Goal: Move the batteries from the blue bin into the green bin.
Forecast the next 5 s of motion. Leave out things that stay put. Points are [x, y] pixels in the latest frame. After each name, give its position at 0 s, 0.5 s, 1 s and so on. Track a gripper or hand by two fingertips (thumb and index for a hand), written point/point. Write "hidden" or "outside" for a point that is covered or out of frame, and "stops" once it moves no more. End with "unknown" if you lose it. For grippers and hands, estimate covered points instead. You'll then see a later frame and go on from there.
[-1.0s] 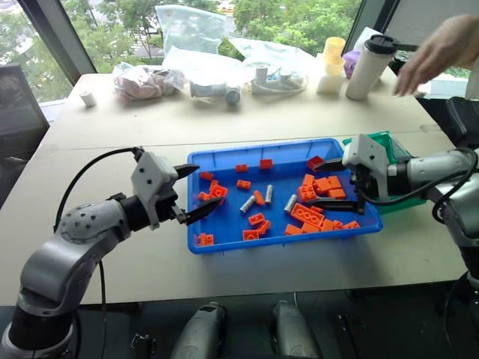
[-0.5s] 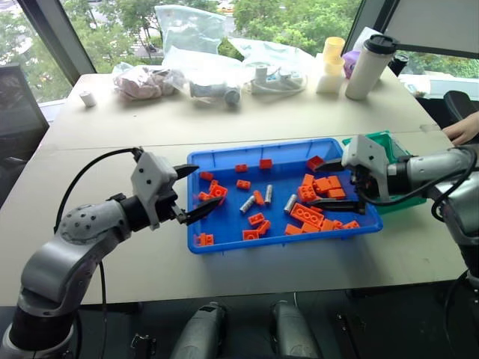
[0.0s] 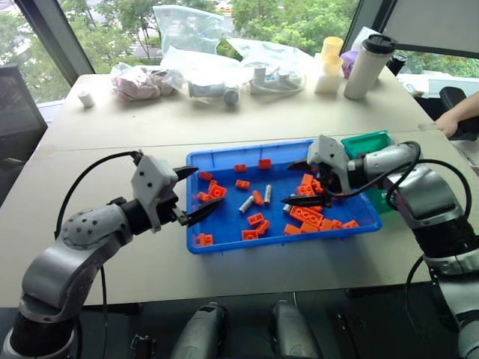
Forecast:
silver battery: [269, 194] [269, 193] [269, 191] [285, 172] hidden hidden hidden [394, 197] [394, 197] hidden hidden
silver battery: [248, 204] [248, 204] [248, 204] [248, 204] [248, 204] [248, 204] [248, 204] [249, 204] [252, 194] [257, 174] hidden
square orange brick: [218, 193] [221, 195] [226, 198] [230, 200] [230, 200] [230, 200] [230, 200] [230, 200] [228, 198] stops
right gripper: [287, 168]/[281, 200] [275, 172]/[270, 199] [271, 176]/[266, 199] [284, 162]/[277, 182] [281, 160]/[273, 185] [278, 158]/[269, 188] [258, 184]/[249, 216] [252, 194]/[241, 219] [256, 188]/[244, 204] [266, 169]/[253, 176] [286, 158]/[271, 175]
human hand: [437, 132]/[444, 139] [438, 132]/[445, 140] [438, 132]/[445, 140] [443, 132]/[451, 142] [441, 132]/[449, 142] [439, 132]/[447, 142] [442, 134]/[452, 145] stops

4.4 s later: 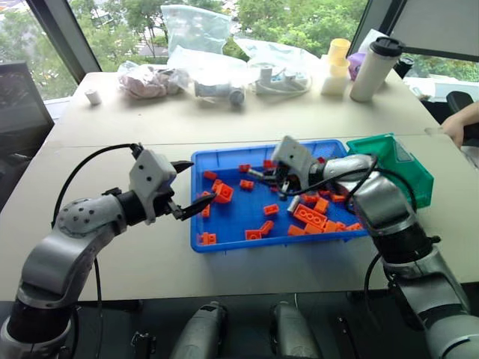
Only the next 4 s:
silver battery: [291, 203] [291, 203] [291, 203] [291, 203] [293, 204] [293, 204] [372, 138] hidden hidden
left gripper: [194, 163]/[217, 194] [201, 164]/[223, 195] [208, 165]/[229, 197] [211, 166]/[232, 198] [207, 168]/[228, 199] [205, 168]/[227, 199] [209, 169]/[230, 200] [213, 167]/[233, 200] [212, 166]/[233, 198]
right gripper: [262, 171]/[249, 177] [282, 160]/[268, 175] [302, 149]/[286, 174] [300, 169]/[286, 197] [296, 191]/[283, 216] [298, 195]/[286, 215] [373, 134]/[360, 143] [393, 133]/[370, 151] [352, 144]/[332, 169]

